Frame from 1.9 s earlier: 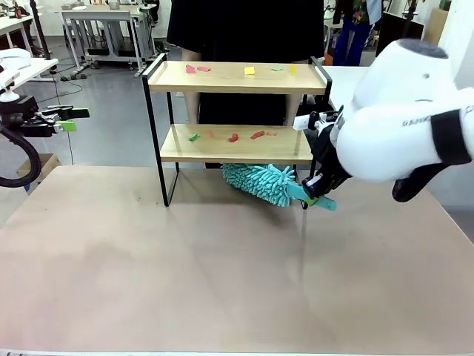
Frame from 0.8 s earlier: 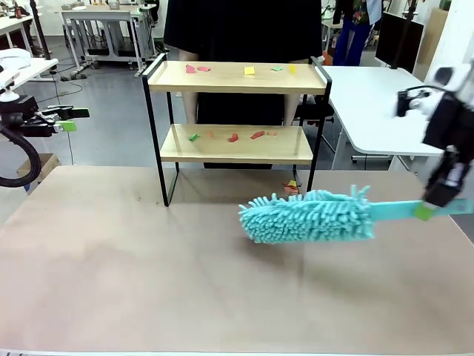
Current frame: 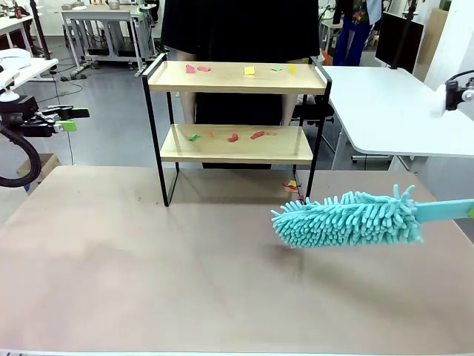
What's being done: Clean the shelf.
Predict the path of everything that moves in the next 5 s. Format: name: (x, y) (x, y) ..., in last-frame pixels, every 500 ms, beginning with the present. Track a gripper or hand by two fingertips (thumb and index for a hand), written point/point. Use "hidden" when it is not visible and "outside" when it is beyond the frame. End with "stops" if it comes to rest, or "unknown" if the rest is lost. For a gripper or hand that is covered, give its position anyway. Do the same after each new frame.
turquoise microfiber duster: (379, 218) (379, 219) (379, 219) (379, 219) (379, 219) (379, 219) (370, 213) (325, 190) (271, 170) (251, 160) (218, 160)
hand on the left: outside outside outside (244, 119)/(242, 126) (259, 116)/(262, 125) (259, 116)/(262, 125) (258, 114)/(261, 123) (254, 108)/(258, 116) outside outside outside
robot's right gripper: outside outside outside outside outside outside (472, 213)/(471, 217) (416, 195)/(414, 199) (324, 188)/(318, 190) (296, 181)/(290, 182) (273, 185)/(267, 186)

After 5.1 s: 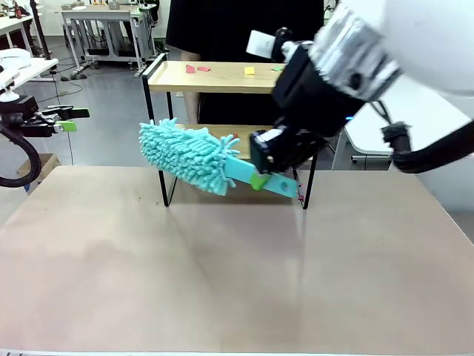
turquoise microfiber duster: (210, 161) (193, 150) (196, 147) (205, 146) (200, 139) (193, 130) (188, 128) (181, 130) (183, 132) (182, 141) (202, 140)
robot's right gripper: (259, 184)/(253, 184) (227, 176)/(220, 175) (249, 177)/(242, 177) (249, 172)/(242, 172) (226, 162)/(219, 162) (206, 152)/(199, 151) (192, 147)/(185, 146) (174, 155)/(168, 153) (177, 159)/(171, 158) (172, 171)/(166, 170) (174, 170)/(168, 169)

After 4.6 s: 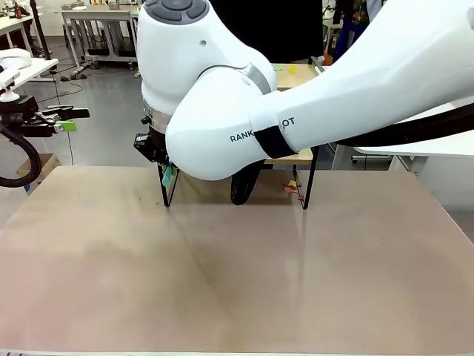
turquoise microfiber duster: (181, 142) (207, 139) (232, 136) (258, 133) (287, 132) (304, 131) (300, 131) (293, 132) (313, 155) (333, 179) (369, 207)
robot's right gripper: (172, 171)/(167, 170) (177, 171)/(171, 170) (207, 163)/(202, 161) (261, 159)/(256, 159) (308, 161)/(303, 160) (319, 158)/(313, 158) (314, 152)/(308, 152) (317, 155)/(312, 155) (328, 174)/(325, 175) (384, 185)/(382, 186) (471, 202)/(470, 204)

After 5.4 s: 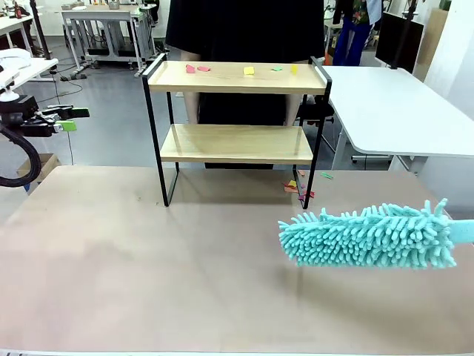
turquoise microfiber duster: (404, 236) (403, 237) (403, 237) (403, 237) (403, 237) (403, 237) (393, 233) (332, 199) (245, 125) (216, 81) (188, 38)
hand on the right: outside outside outside (272, 83)/(275, 92) (256, 52)/(258, 64) (256, 54)/(258, 65) (255, 54)/(257, 64) (258, 47)/(260, 56) (264, 33)/(273, 34) outside outside
robot's right gripper: outside outside outside outside outside outside outside (445, 207)/(446, 209) (314, 124)/(309, 122) (224, 51)/(215, 47) (214, 38)/(206, 34)

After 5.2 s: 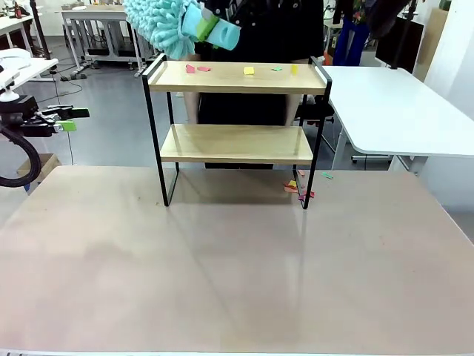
turquoise microfiber duster: (176, 21) (177, 26) (177, 32) (176, 38) (170, 47) (164, 56) (164, 63) (167, 65) (198, 64) (244, 61) (291, 58)
wide pink paper scrap: (190, 69) (190, 69) (190, 69) (190, 69) (190, 69) (190, 69) (192, 70) (194, 69) (221, 69) (269, 93) (320, 134)
thin pink paper scrap: (204, 69) (204, 69) (204, 69) (204, 69) (204, 69) (204, 69) (204, 69) (205, 69) (225, 68) (254, 87) (280, 122)
light green paper scrap: (276, 69) (276, 69) (276, 69) (276, 69) (276, 69) (276, 69) (276, 69) (276, 69) (276, 69) (289, 96) (309, 141)
narrow yellow paper scrap: (294, 69) (294, 69) (294, 69) (294, 69) (294, 69) (294, 69) (294, 69) (294, 69) (294, 69) (296, 89) (300, 123)
robot's right gripper: (212, 41)/(203, 36) (205, 47)/(197, 42) (187, 47)/(179, 43) (175, 56)/(167, 55) (156, 60)/(148, 58) (160, 68)/(153, 66) (158, 76)/(151, 75) (160, 78)/(153, 76) (193, 76)/(186, 75) (246, 74)/(239, 73) (314, 74)/(308, 73)

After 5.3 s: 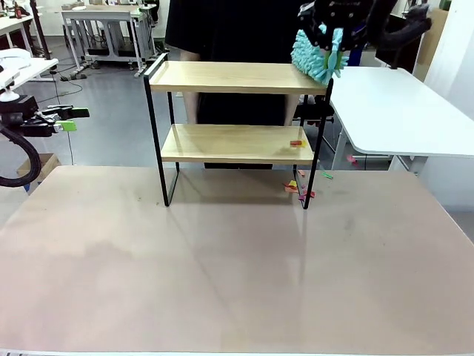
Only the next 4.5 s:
turquoise microfiber duster: (318, 56) (308, 38) (298, 20) (304, 59) (313, 112) (323, 166) (370, 202) (383, 210) (386, 213) (388, 215)
wide pink paper scrap: (351, 159) (355, 179) (359, 199) (360, 203) (360, 203) (360, 203) hidden hidden hidden hidden
light green paper scrap: (321, 168) (321, 179) (320, 191) hidden hidden hidden (320, 193) stops
robot's right gripper: (335, 66)/(328, 65) (328, 64)/(321, 63) (320, 33)/(313, 31) (301, 36)/(295, 34) (321, 95)/(318, 95) (389, 157)/(387, 160) (462, 190)/(461, 194) outside stops

